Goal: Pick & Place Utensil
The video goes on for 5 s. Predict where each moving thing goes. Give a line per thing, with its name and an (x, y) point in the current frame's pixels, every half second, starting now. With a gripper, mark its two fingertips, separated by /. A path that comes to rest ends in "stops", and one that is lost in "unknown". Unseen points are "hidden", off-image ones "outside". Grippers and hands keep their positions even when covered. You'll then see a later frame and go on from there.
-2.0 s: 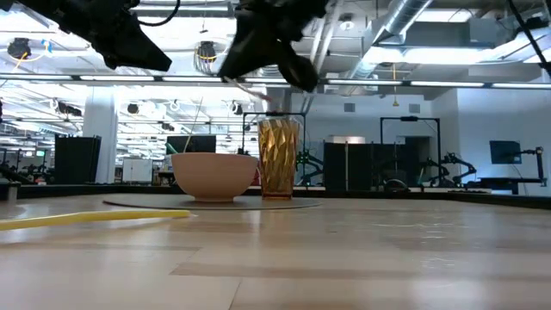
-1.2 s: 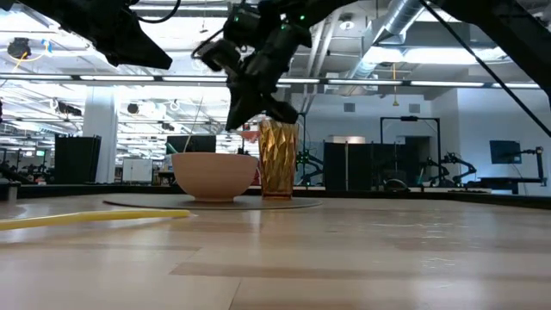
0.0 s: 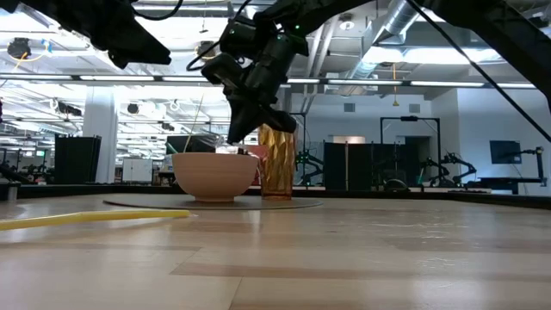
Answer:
fork with red handle: (234, 146) (219, 78) (221, 10) hidden hidden hidden hidden hidden (208, 0) hidden hidden
left gripper: (170, 62)/(169, 51) (171, 56)/(168, 44) (189, 65)/(187, 54) (188, 35)/(182, 30) (188, 6)/(177, 5) (189, 0)/(177, 0) (189, 0)/(178, 0) (190, 0)/(179, 0) (196, 0)/(185, 0) (204, 0)/(195, 0) (193, 1)/(185, 1)
right gripper: (228, 143)/(236, 142) (205, 73)/(213, 72) (214, 0)/(221, 1) outside outside outside outside outside outside outside outside

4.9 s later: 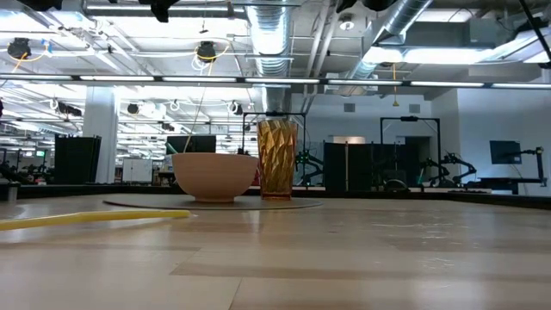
fork with red handle: hidden hidden (197, 6) (186, 58) (176, 105) (153, 130) (162, 137) (178, 150) stops
left gripper: (193, 0)/(184, 0) (193, 5)/(187, 3) (193, 9)/(189, 5) (175, 56)/(171, 51) (160, 96)/(155, 91) (136, 119)/(132, 114) (142, 122)/(139, 117) (166, 99)/(146, 102) (160, 50)/(153, 44) (158, 44)/(157, 35) (162, 53)/(162, 44)
right gripper: outside outside (261, 61)/(267, 71) (260, 64)/(266, 74) (258, 64)/(264, 76) (255, 60)/(261, 72) (253, 61)/(259, 75) (250, 95)/(256, 105) (188, 154)/(194, 162) (160, 201)/(167, 210) (164, 211)/(170, 218)

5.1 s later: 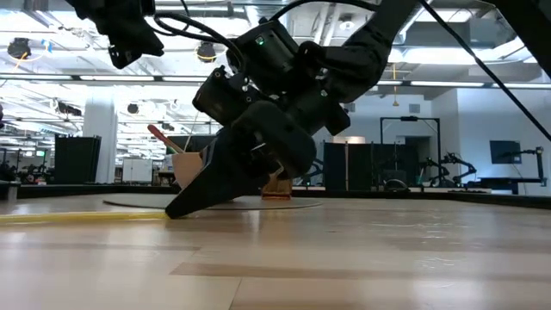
yellow straw: (89, 216) (190, 62) (253, 35) (288, 63) (301, 69) (301, 72) (303, 75) (307, 95) (288, 110) (286, 118) (289, 125)
right gripper: (165, 211)/(171, 218) (229, 62)/(235, 67) (295, 14)/(299, 17) (335, 20)/(339, 23) (346, 20)/(350, 23) (347, 24)/(351, 27) (346, 31)/(350, 34) (341, 45)/(346, 49) (310, 54)/(316, 59) (308, 50)/(313, 55) (314, 43)/(319, 47)

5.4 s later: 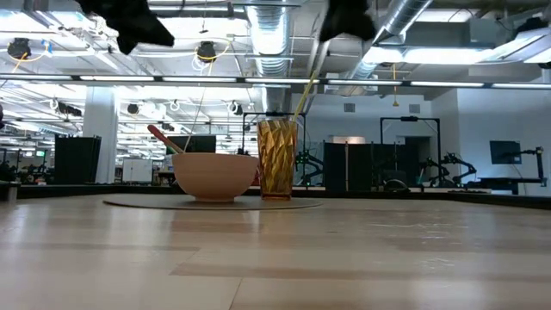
left gripper: (172, 45)/(173, 39) (130, 23)/(129, 17) (133, 23)/(132, 17) (152, 45)/(149, 38) (160, 70)/(158, 63) (165, 90)/(163, 82) stops
right gripper: (319, 38)/(324, 41) (361, 56)/(364, 60) (394, 63)/(396, 69) (417, 70)/(419, 75) (425, 82)/(426, 87) (424, 88)/(426, 93) stops

